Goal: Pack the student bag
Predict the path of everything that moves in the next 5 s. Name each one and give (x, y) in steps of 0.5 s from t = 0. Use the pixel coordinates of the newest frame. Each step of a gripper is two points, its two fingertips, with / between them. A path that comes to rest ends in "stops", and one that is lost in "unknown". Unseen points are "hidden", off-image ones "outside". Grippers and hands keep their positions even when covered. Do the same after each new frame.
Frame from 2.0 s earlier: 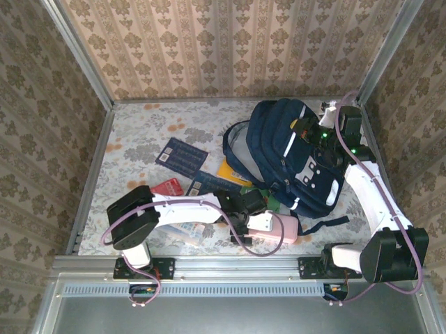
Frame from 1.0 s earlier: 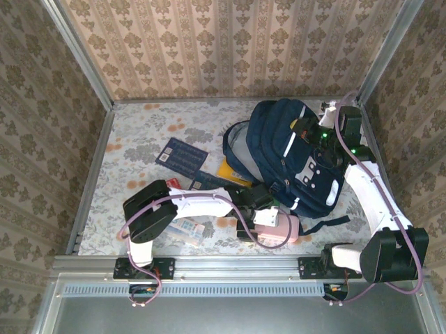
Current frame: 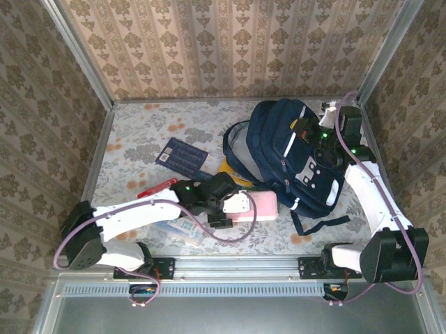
navy blue backpack: (287, 156) (285, 154) (282, 152) (273, 140) (266, 144) (273, 144) (283, 145) (286, 152) (288, 156) (291, 160) (294, 164)
pink pencil case: (252, 207) (244, 181) (236, 154) (244, 158) (250, 148) (254, 151) (267, 151) hidden hidden hidden hidden
robot's left gripper: (228, 196)/(230, 219) (199, 171)/(210, 191) (217, 148)/(228, 168) (235, 149)/(242, 170) (238, 136)/(246, 161) (228, 137)/(240, 161) (203, 143)/(223, 161) (160, 177)/(182, 165) (148, 226)/(167, 205) (152, 230)/(170, 210) (156, 229)/(173, 210)
robot's right gripper: (292, 125)/(292, 125) (295, 122)/(296, 122) (286, 115)/(286, 115) (275, 102)/(275, 103) (271, 109)/(271, 109) (282, 109)/(282, 109) (292, 109)/(292, 109) (294, 119)/(294, 119) (303, 130)/(304, 131) (297, 134)/(297, 134) (295, 134)/(296, 135)

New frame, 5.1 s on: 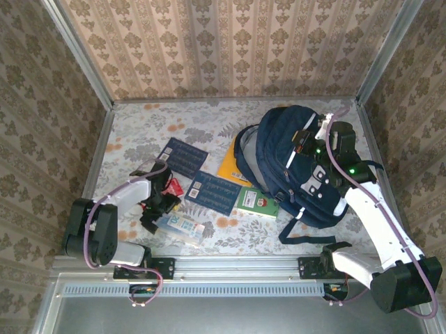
navy blue backpack: (294, 165) (294, 165) (294, 165) (294, 165) (294, 165) (294, 165) (291, 163) (274, 154) (255, 144) (258, 142) (258, 140)
clear plastic stationery packet: (175, 225) (174, 227) (173, 229) (173, 230) (174, 230) (173, 227) (170, 214) (173, 187) (181, 165) (186, 153) (191, 144)
robot's left gripper: (157, 229)/(173, 210) (159, 225)/(170, 212) (156, 223)/(165, 211) (152, 225)/(166, 210) (158, 218)/(165, 211) (162, 211)/(162, 211) (159, 194)/(159, 194) (158, 170)/(158, 170) (161, 148)/(161, 148) (156, 135)/(156, 135) (189, 121)/(189, 121)
robot's right gripper: (295, 135)/(296, 135) (295, 135)/(296, 135) (296, 134)/(296, 135) (296, 134)/(296, 135) (296, 135)/(296, 135) (296, 134)/(296, 135) (294, 133)/(295, 134) (278, 120)/(279, 121) (266, 104)/(266, 104) stops

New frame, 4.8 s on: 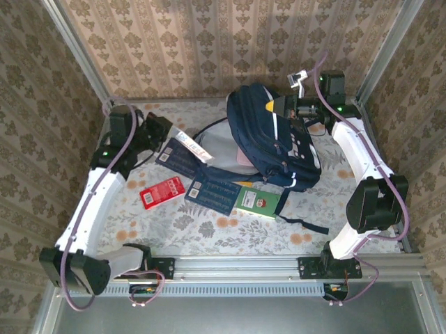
navy blue backpack: (259, 141) (257, 138) (254, 136) (256, 136) (259, 141) (266, 148) (272, 154) stops
clear plastic stationery packet: (191, 144) hidden hidden (246, 153) (251, 154) hidden hidden hidden hidden hidden hidden
flat red packet: (162, 193) (162, 193) (162, 193) (162, 193) (162, 193) (162, 193) (162, 193) (162, 193) (163, 193) (160, 197) (155, 203)
robot's left gripper: (171, 124)/(171, 124) (215, 119)/(215, 119) (254, 131)/(256, 127) (241, 136)/(250, 122) (195, 149)/(206, 136) (142, 188)/(153, 170) (141, 194)/(151, 176) (147, 196)/(155, 178) (151, 201)/(156, 181) (154, 199)/(157, 184) (151, 201)/(153, 195)
robot's right gripper: (266, 107)/(266, 107) (265, 101)/(265, 101) (263, 96)/(264, 96) (268, 97)/(268, 98) (270, 105)/(271, 106) (267, 123)/(268, 123) (276, 130)/(276, 130) stops

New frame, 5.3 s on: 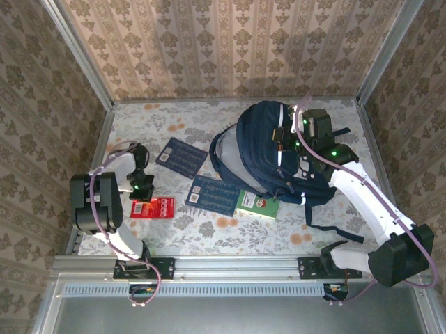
navy blue backpack: (273, 155) (272, 156) (267, 158) (260, 160) (260, 156) (261, 152) (261, 151) (264, 150) (273, 148) (284, 150) (295, 156)
pink pencil case: hidden hidden hidden (254, 177) (252, 173) (249, 168) (249, 168) (249, 168) hidden (270, 160) hidden
clear plastic stationery packet: hidden hidden hidden (256, 184) (256, 181) (254, 176) (254, 176) (254, 176) hidden (273, 167) hidden
flat red packet: (152, 207) (152, 195) (159, 172) (171, 146) (206, 140) (236, 135) hidden hidden hidden hidden hidden
robot's left gripper: (149, 200)/(149, 200) (146, 188)/(146, 188) (146, 175)/(146, 175) (166, 143)/(166, 143) (202, 138)/(202, 138) (232, 135)/(232, 135) (256, 147)/(256, 147) (272, 160)/(280, 153) (245, 145)/(255, 138) (210, 148)/(222, 142) (198, 164)/(212, 158)
robot's right gripper: (275, 132)/(275, 132) (275, 132)/(276, 132) (268, 131)/(268, 131) (269, 127)/(270, 127) (267, 122)/(267, 122) (272, 115)/(272, 115) (273, 114)/(274, 114) (277, 113)/(277, 113) (288, 114)/(289, 114) (298, 115)/(299, 115) (297, 127)/(304, 126)

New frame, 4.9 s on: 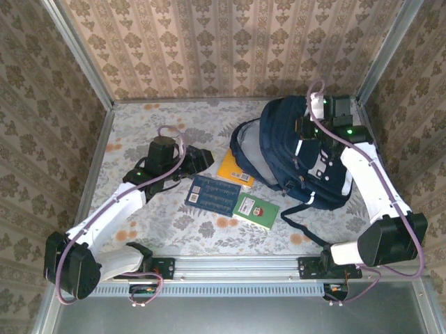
green book: (256, 211) (256, 211) (256, 211) (256, 211) (259, 210) (257, 207) (254, 204) (259, 203) (264, 203) (264, 201) (256, 195)
dark blue book: (182, 157) (182, 157) (182, 157) (182, 157) (182, 157) (182, 157) (182, 157) (182, 157) (180, 157) (174, 156) (172, 156)
dark blue book: (213, 196) (213, 196) (213, 196) (213, 196) (216, 196) (215, 195) (214, 195) (215, 196) (208, 196) (189, 194) (184, 193)
robot's left gripper: (199, 164)/(213, 158) (196, 173)/(211, 168) (224, 198)/(239, 200) (229, 200)/(244, 203) (235, 201)/(249, 204) (237, 201)/(250, 204) (236, 200)/(249, 203) (240, 202)/(252, 204) (235, 202)/(248, 203) (213, 196)/(226, 195) (202, 186)/(218, 186)
robot's right gripper: (299, 124)/(302, 124) (288, 135)/(300, 135) (278, 203)/(287, 204) (277, 212)/(285, 217) (273, 211)/(281, 217) (271, 206)/(277, 211) (268, 203)/(272, 207) (262, 200)/(266, 205) (269, 203)/(271, 205) (269, 202)/(272, 204) (259, 188)/(261, 189)

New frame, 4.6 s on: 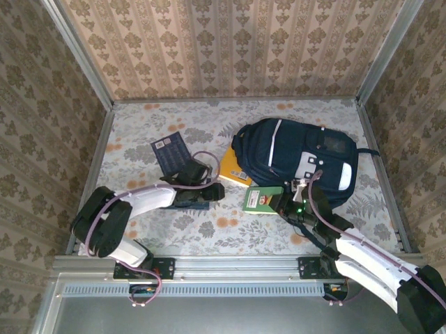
green book: (263, 200) (254, 193) (244, 186) (237, 190) (240, 188) (240, 186) (236, 189) (227, 188) (212, 183) (202, 179) (206, 177)
robot's left gripper: (208, 195)/(222, 194) (202, 184)/(218, 184) (206, 184)/(219, 183) (219, 185)/(230, 176) (219, 189)/(230, 179) (218, 188)/(228, 176) (224, 180)/(226, 177) (204, 168)/(204, 167) (187, 172)/(187, 170) (182, 170)/(183, 169) (183, 171)/(184, 168)
robot's right gripper: (267, 200)/(270, 202) (257, 184)/(259, 184) (256, 186)/(259, 182) (244, 198)/(246, 193) (244, 197)/(245, 192) (243, 194)/(244, 189) (240, 200)/(241, 195) (236, 212)/(243, 192) (228, 180)/(237, 181) (208, 182)/(215, 192) (204, 182)/(205, 184)

